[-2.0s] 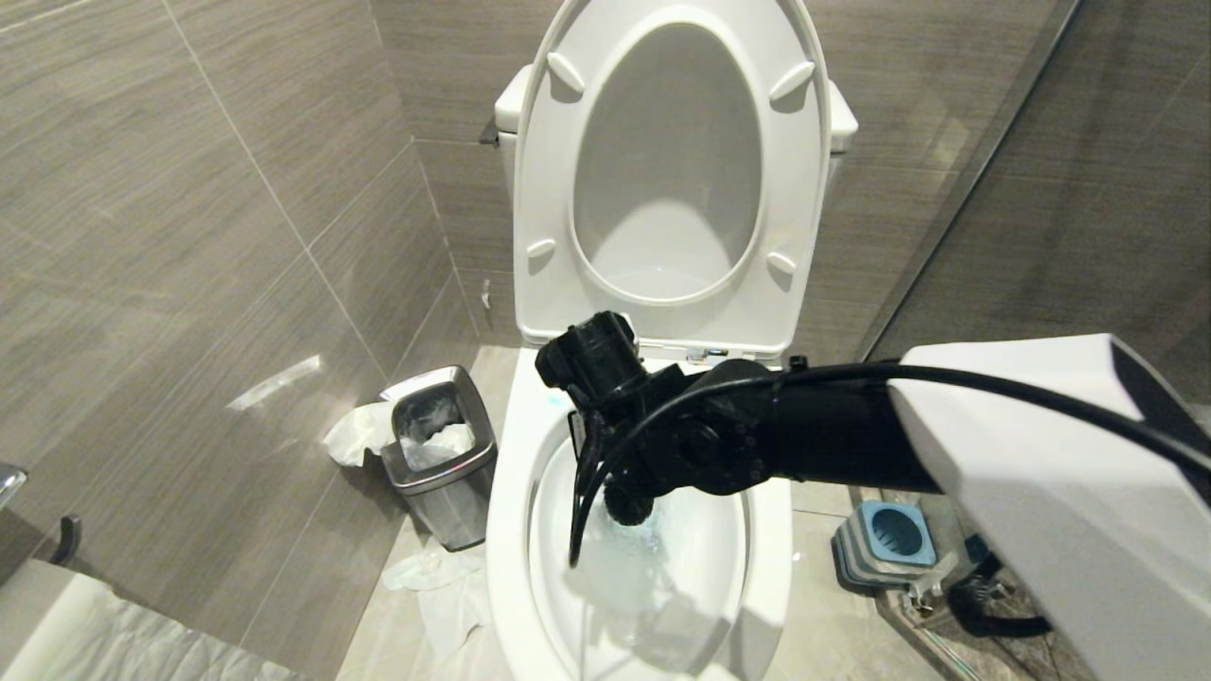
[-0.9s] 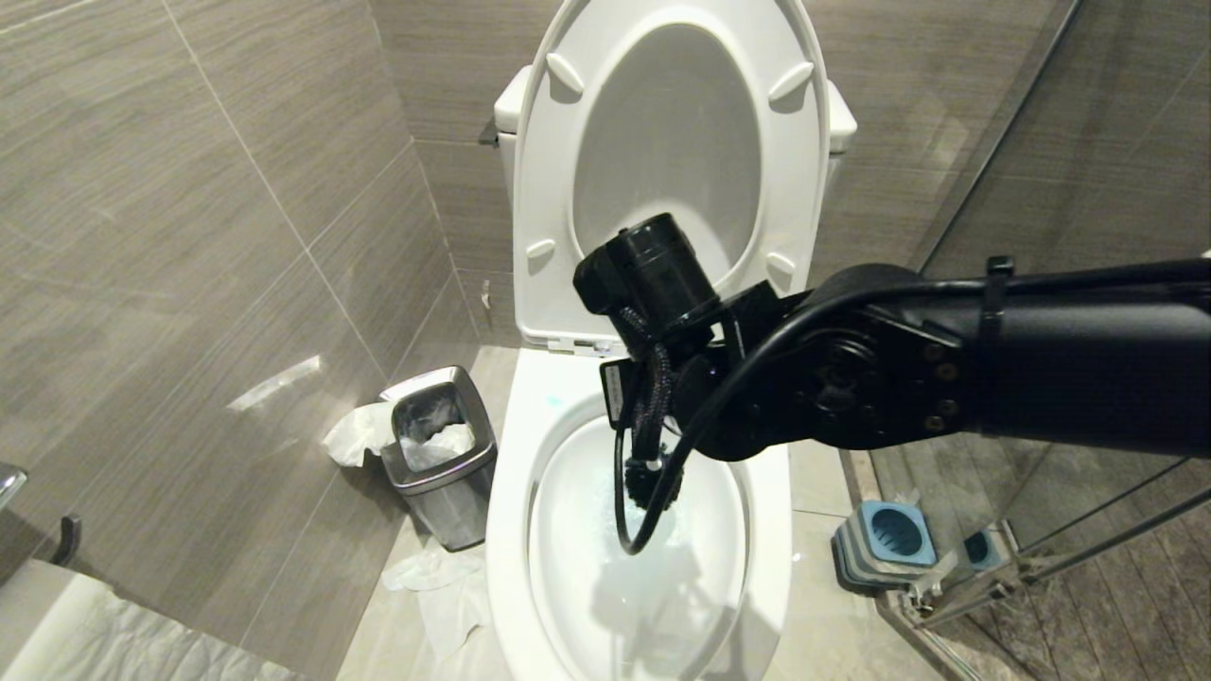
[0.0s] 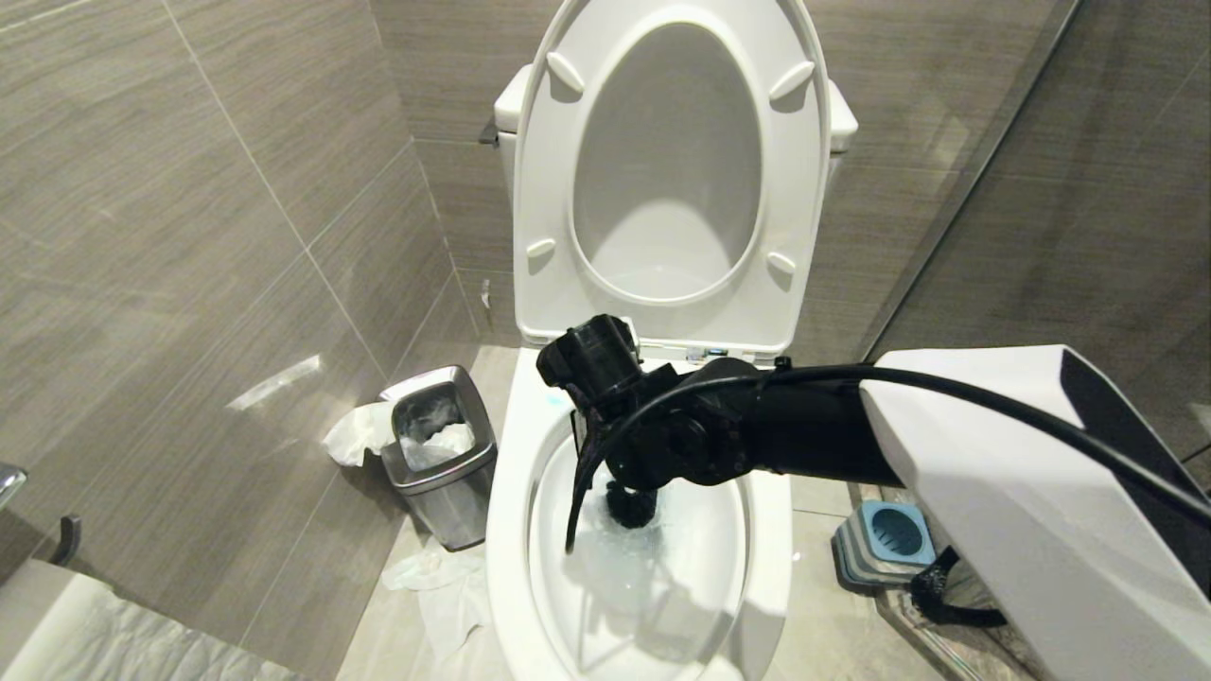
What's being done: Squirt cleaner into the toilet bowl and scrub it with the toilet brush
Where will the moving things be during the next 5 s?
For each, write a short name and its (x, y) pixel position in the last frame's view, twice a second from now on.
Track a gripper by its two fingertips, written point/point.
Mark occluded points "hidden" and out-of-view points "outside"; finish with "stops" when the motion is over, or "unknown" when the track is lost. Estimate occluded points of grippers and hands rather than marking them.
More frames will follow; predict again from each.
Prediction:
toilet brush with white handle and black bristles: (619, 445) (654, 447) (649, 456) (609, 437) (602, 403) (655, 427) (708, 450) (635, 534) (581, 483) (612, 394) (683, 407)
robot's right gripper: (620, 413)/(631, 411) (651, 429)/(663, 425) (643, 436)/(656, 431) (601, 419)/(612, 415) (599, 384)/(610, 381) (653, 378)/(664, 375) (711, 446)/(723, 442) (640, 543)/(654, 535) (572, 487)/(586, 481) (614, 374)/(626, 372) (681, 369)/(692, 367)

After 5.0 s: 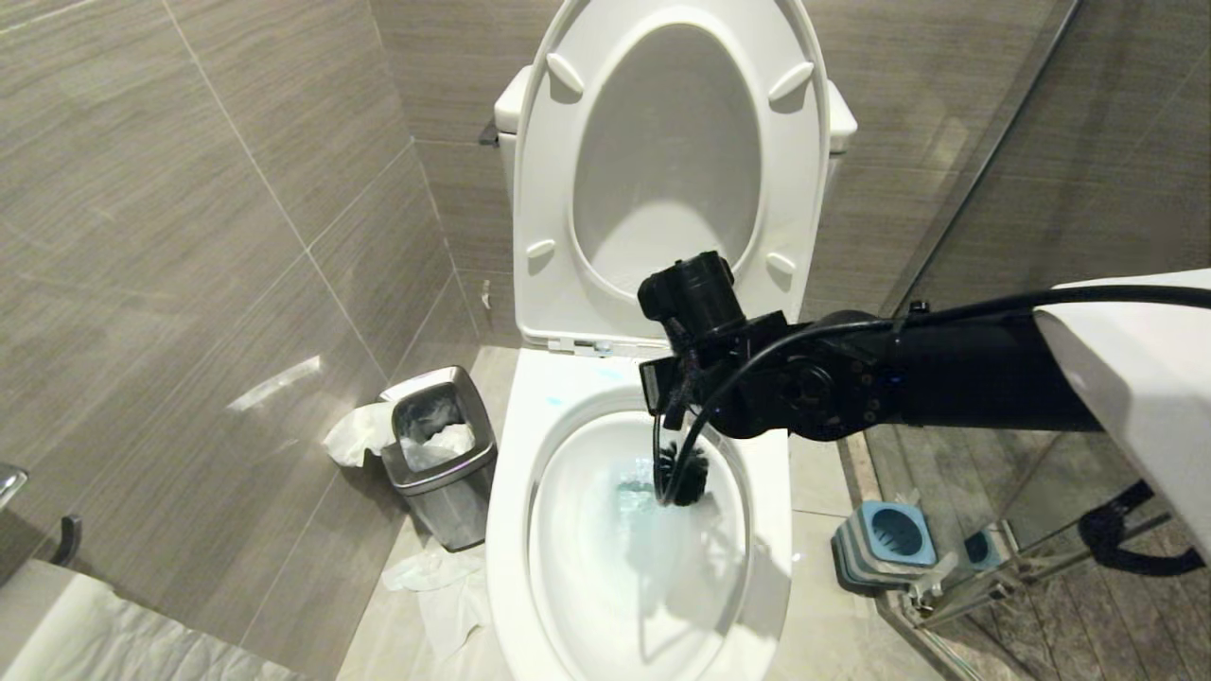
toilet brush with white handle and black bristles: (683, 407) (658, 433) (638, 441) (651, 393) (624, 448) (629, 425) (660, 388) (640, 424) (616, 463) (642, 427) (676, 386)
robot's right gripper: (681, 369)/(692, 367) (663, 441)/(676, 437) (636, 421)/(650, 417) (648, 365)/(660, 362) (624, 415)/(634, 413) (623, 404)/(634, 401) (656, 355)/(669, 352) (635, 401)/(647, 398) (619, 458)/(629, 454) (633, 416)/(645, 413) (691, 368)/(705, 365)

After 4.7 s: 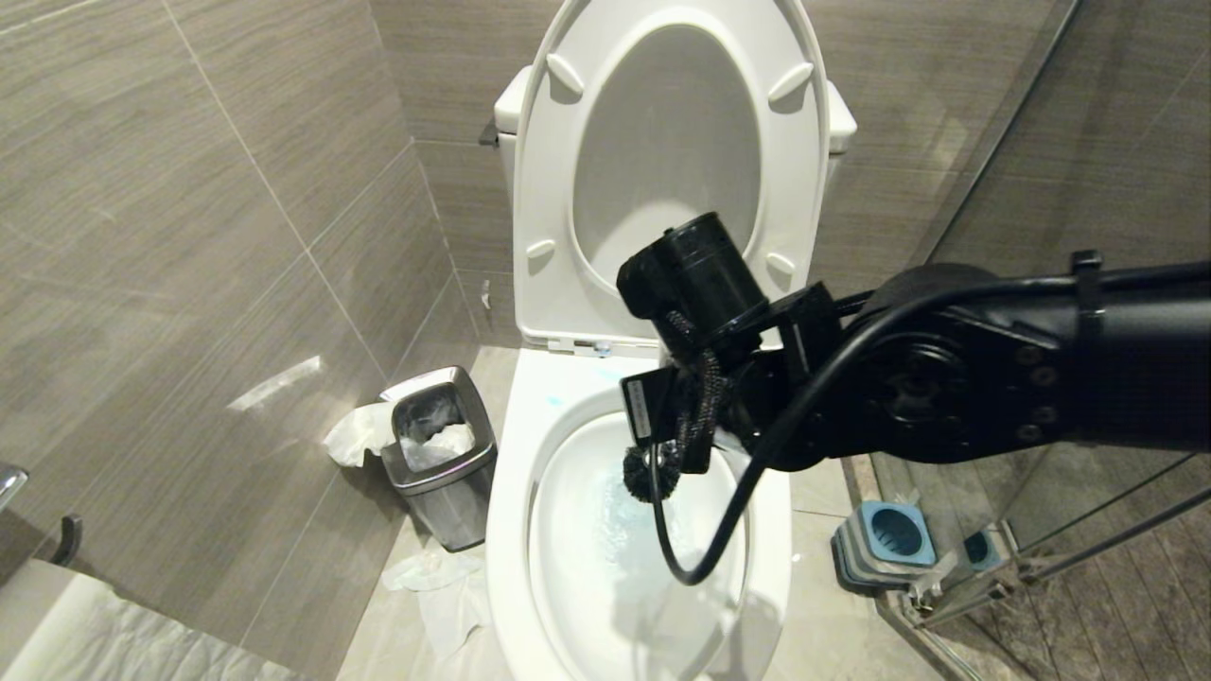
toilet brush with white handle and black bristles: (664, 397) (687, 376) (689, 411) (654, 390) (583, 424) (607, 494) (638, 538) (647, 497) (656, 457) (661, 434) (662, 433)
robot's right gripper: (664, 388)/(677, 385) (694, 365)/(708, 362) (685, 393)/(698, 390) (659, 367)/(670, 364) (583, 402)/(594, 400) (568, 486)/(580, 482) (697, 537)/(711, 533) (752, 439)/(754, 439) (706, 407)/(708, 407) (730, 442)/(732, 441) (761, 457)/(763, 456)

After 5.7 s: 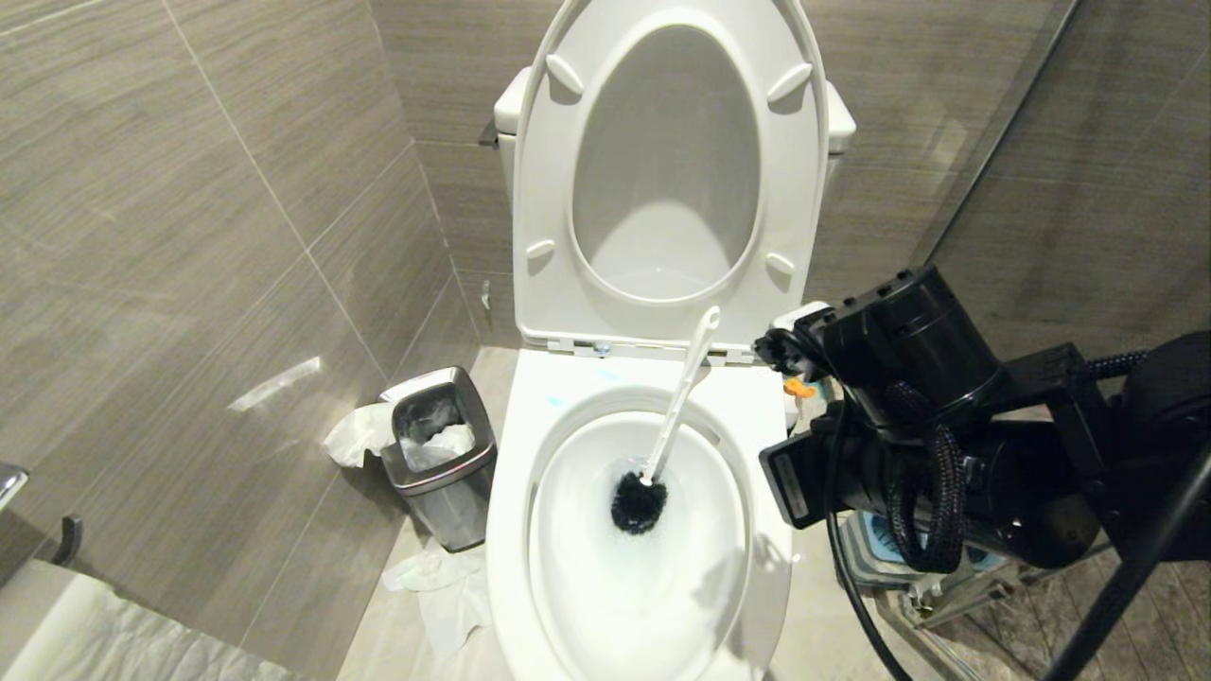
robot's right gripper: (775, 452)/(803, 440) (722, 431)/(796, 412) (687, 398)/(770, 397) (687, 385)/(769, 391) (661, 376)/(741, 386) (657, 379)/(733, 389) (652, 365)/(725, 375) (656, 361)/(727, 373) (658, 344)/(727, 356) (654, 350)/(722, 360) (673, 352)/(703, 357)

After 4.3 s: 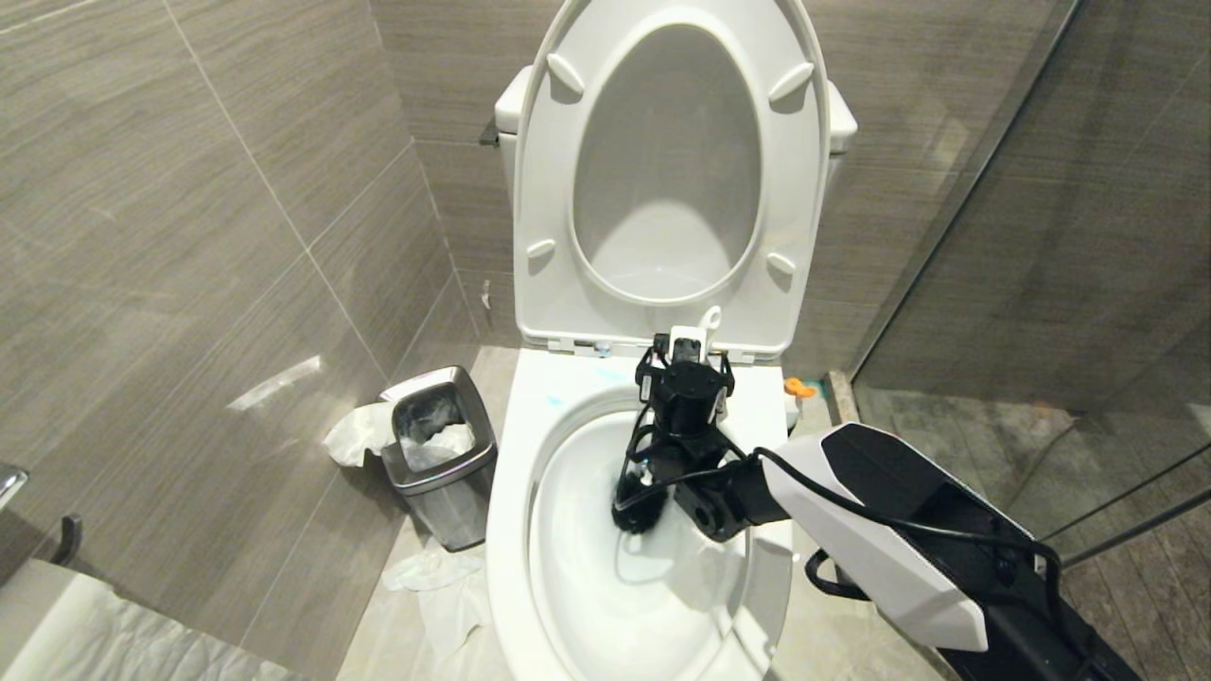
toilet brush with white handle and black bristles: (664, 431) (664, 431) (667, 432) (670, 433) (686, 413) (703, 392) (706, 380) (697, 376) (666, 389) (623, 423) (621, 448)
robot's right gripper: (654, 348)/(723, 357) (667, 354)/(707, 359) (685, 353)/(696, 355) (689, 355)/(700, 356) (689, 352)/(701, 354) (709, 333)/(723, 335) (716, 319)/(731, 320) (690, 311)/(706, 310) (662, 318)/(678, 316) (618, 366)/(632, 365) (607, 406)/(619, 405)

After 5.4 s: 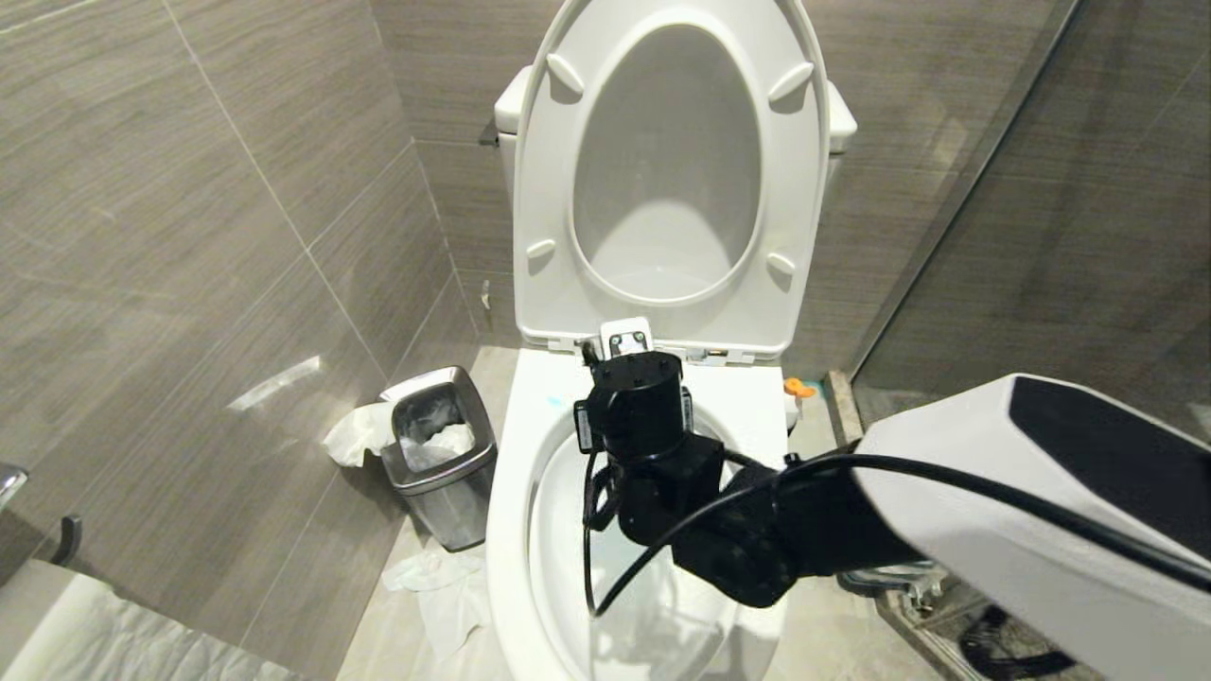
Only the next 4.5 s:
toilet brush with white handle and black bristles: (626, 443) (687, 325) (725, 250) (718, 263) (684, 269) (668, 246) (658, 295) (667, 331) (687, 287) (696, 265)
robot's right gripper: (618, 380)/(632, 379) (685, 267)/(703, 265) (728, 193)/(750, 192) (724, 159)/(747, 157) (676, 176)/(698, 175) (658, 263)/(678, 262) (650, 244)/(670, 243) (655, 264)/(675, 263) (684, 247)/(707, 245) (665, 230)/(686, 226)

